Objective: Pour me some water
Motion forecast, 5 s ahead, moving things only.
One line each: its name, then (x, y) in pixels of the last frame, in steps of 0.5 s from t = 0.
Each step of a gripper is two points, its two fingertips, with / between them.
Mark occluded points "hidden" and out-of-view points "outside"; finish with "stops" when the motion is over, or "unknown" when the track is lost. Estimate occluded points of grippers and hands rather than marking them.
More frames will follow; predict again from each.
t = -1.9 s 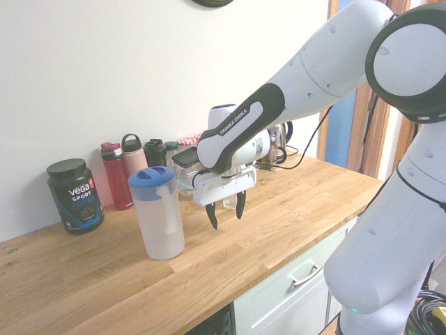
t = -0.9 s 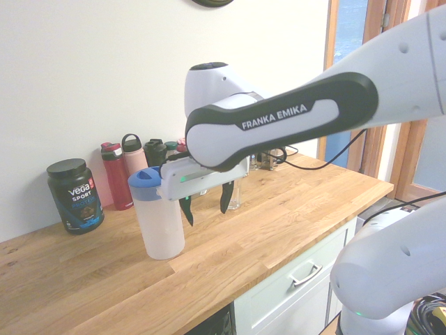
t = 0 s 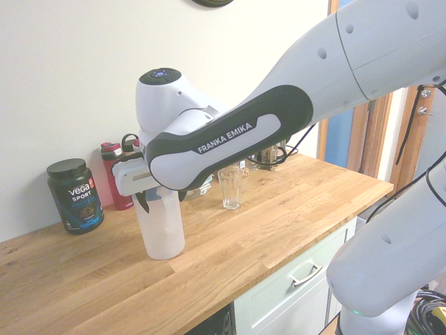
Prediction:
translucent pitcher with blue lid: (157, 213) (157, 213) (158, 212) (162, 213) (189, 203) (242, 191) (273, 177) (273, 163) stops
robot gripper: (148, 213)/(181, 202) (154, 211)/(176, 204) (161, 210)/(177, 204) (171, 208)/(182, 202) (205, 191)/(214, 185) (262, 173)/(266, 168) (293, 157)/(291, 153) (289, 146)/(286, 143) (285, 146)/(282, 143) (284, 151)/(282, 148) (283, 150)/(281, 148)

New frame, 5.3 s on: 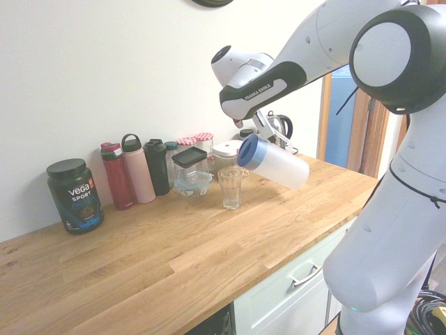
translucent pitcher with blue lid: (274, 161) (269, 157) (267, 157) (264, 153) (260, 150) (256, 160) (248, 171) (197, 187) (158, 198) (144, 210) (146, 212)
clear drinking glass: (230, 188) (230, 188) (230, 188) (230, 188) (229, 188) (220, 188) stops
robot gripper: (283, 149)/(280, 147) (278, 146)/(275, 143) (275, 145)/(272, 142) (276, 139)/(275, 136) (279, 133)/(280, 129) (278, 149)/(279, 145) (268, 160)/(274, 154) (214, 175)/(224, 168) (169, 192)/(180, 185) (153, 204)/(164, 198) (153, 207)/(165, 201)

